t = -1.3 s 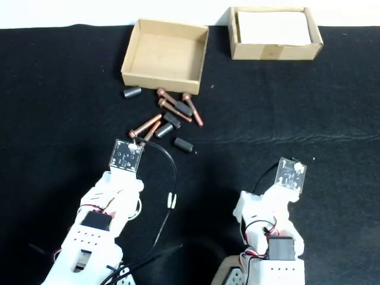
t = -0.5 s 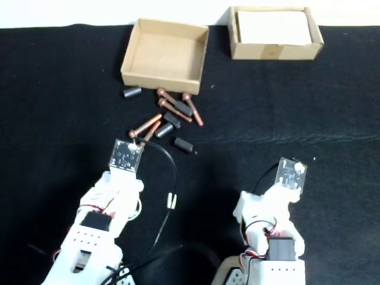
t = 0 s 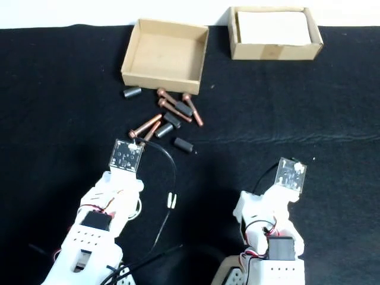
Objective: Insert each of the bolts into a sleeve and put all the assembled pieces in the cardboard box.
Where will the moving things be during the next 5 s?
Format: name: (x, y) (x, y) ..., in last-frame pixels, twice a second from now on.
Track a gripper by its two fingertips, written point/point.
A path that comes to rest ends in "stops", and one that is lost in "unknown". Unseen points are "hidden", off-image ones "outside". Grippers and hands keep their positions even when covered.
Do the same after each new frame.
left gripper: (123, 167)/(127, 169) (112, 161)/(117, 162) (100, 154)/(106, 156) (89, 147)/(96, 149) (77, 128)/(87, 129) (64, 114)/(78, 113) (59, 124)/(74, 121) (57, 133)/(72, 129) (57, 134)/(72, 130) (55, 133)/(70, 129) (58, 120)/(74, 116)
right gripper: (263, 195)/(267, 197) (263, 190)/(269, 191) (263, 185)/(270, 185) (264, 180)/(272, 180) (237, 140)/(247, 137) (200, 116)/(210, 107) (184, 132)/(190, 119) (183, 142)/(187, 129) (187, 151)/(191, 140) (190, 148)/(194, 140) (207, 134)/(211, 126)

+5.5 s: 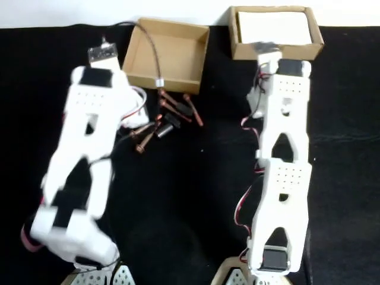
copper bolt: (144, 126) (144, 126) (142, 123) (141, 120) (143, 117) (144, 115) (144, 115) (144, 115) hidden hidden (131, 100)
left gripper: (113, 122)/(128, 115) (122, 127)/(132, 115) (122, 130)/(133, 118) (121, 129)/(133, 120) (116, 123)/(132, 123) (110, 119)/(127, 122) (102, 116)/(120, 119) (121, 123)/(133, 113) (128, 123)/(135, 110) (127, 117)/(131, 107) (119, 107)/(117, 102)
right gripper: (265, 108)/(274, 106) (265, 113)/(274, 113) stops

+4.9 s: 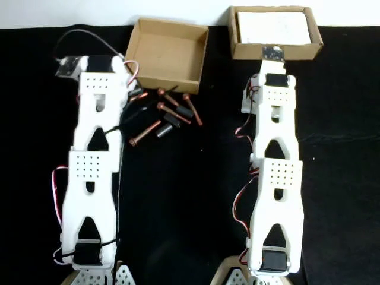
black sleeve: hidden hidden hidden hidden hidden hidden hidden hidden hidden (277, 15) (347, 34)
copper bolt: (131, 100) (130, 99) (130, 99) (129, 98) (128, 107) (126, 115) (123, 121) hidden hidden hidden hidden
black sleeve: (134, 93) (133, 92) (132, 91) (131, 91) (131, 95) (131, 99) stops
left gripper: (119, 107)/(118, 102) (118, 106)/(117, 101) (118, 105)/(116, 100) (117, 104)/(116, 99) (115, 108)/(116, 103) (114, 111)/(116, 107) (108, 112)/(112, 110) (93, 106)/(99, 107) (80, 103)/(86, 105) (77, 112)/(84, 114) (75, 110)/(83, 112)
right gripper: (263, 114)/(272, 114) (263, 114)/(272, 114) (263, 114)/(272, 114) (262, 114)/(271, 114) (262, 114)/(271, 114) (262, 114)/(271, 114) (262, 114)/(271, 114) (259, 112)/(268, 112) (259, 84)/(269, 84) (270, 21)/(283, 23) (335, 39)/(358, 39)

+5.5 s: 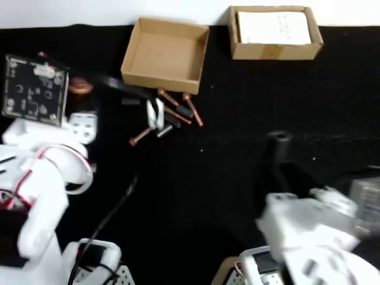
black sleeve: (277, 149) (190, 149) (185, 141) (185, 141) (185, 141) (186, 140) stops
copper bolt: (83, 104) (148, 100) (178, 104) (189, 107) (181, 100) (180, 98) (183, 101) (187, 104) (187, 105) (188, 105) (188, 108)
left gripper: (78, 98)/(87, 99) (143, 95)/(152, 98) (174, 99)/(183, 103) (185, 100)/(194, 105) (177, 93)/(186, 97) (176, 92)/(184, 96) (180, 94)/(188, 98) (183, 96)/(192, 100) (184, 97)/(192, 101) (184, 98)/(192, 102) (184, 100)/(193, 105)
right gripper: (268, 155)/(286, 157) (185, 154)/(197, 149) (179, 145)/(191, 140) (179, 145)/(191, 140) (179, 145)/(191, 140) (180, 145)/(192, 140) stops

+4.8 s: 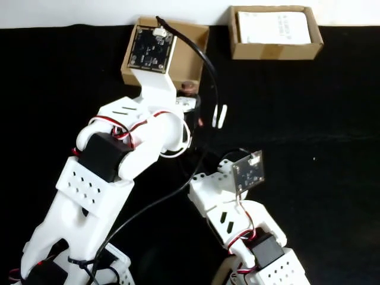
black sleeve: (189, 140) hidden hidden hidden hidden (194, 77) (185, 46) (180, 43) hidden hidden (197, 66)
copper bolt: (188, 106) (188, 111) (189, 116) (191, 117) (195, 101) (194, 75) (185, 46) (180, 44) hidden hidden (197, 66)
left gripper: (184, 98)/(192, 102) (184, 104)/(193, 108) (184, 109)/(194, 114) (175, 112)/(188, 117) (129, 99)/(152, 105) (62, 92)/(94, 96) (15, 115)/(43, 113) (18, 110)/(46, 109) (27, 127)/(52, 124) (31, 138)/(54, 134) (33, 146)/(53, 142)
right gripper: (183, 144)/(195, 140) (183, 144)/(195, 140) (184, 144)/(196, 140) (185, 139)/(197, 135) (189, 115)/(201, 111) (189, 81)/(200, 78) (180, 51)/(190, 51) (176, 49)/(185, 49) (175, 52)/(190, 52) (162, 90)/(177, 89) (155, 116)/(170, 117)

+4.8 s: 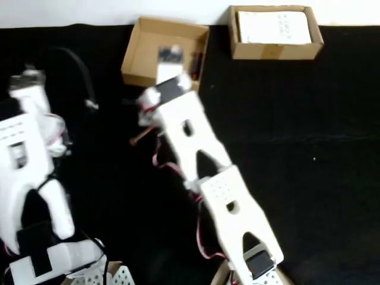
copper bolt: (145, 134) (145, 134) (145, 134) (145, 134) (145, 134) (145, 134) (145, 134) (145, 134) (145, 134) (133, 134) hidden
left gripper: (34, 145)/(55, 140) (31, 148)/(50, 144) (31, 148)/(50, 144) (45, 146)/(65, 143) (80, 140)/(100, 140) (97, 136)/(114, 131) (114, 133)/(128, 122) (122, 131)/(132, 117) (129, 134)/(142, 122) (123, 132)/(136, 130) (116, 126)/(125, 126)
right gripper: (154, 113)/(170, 111) (156, 122)/(170, 126) (159, 126)/(174, 130) (163, 129)/(176, 131) (167, 132)/(176, 129) stops

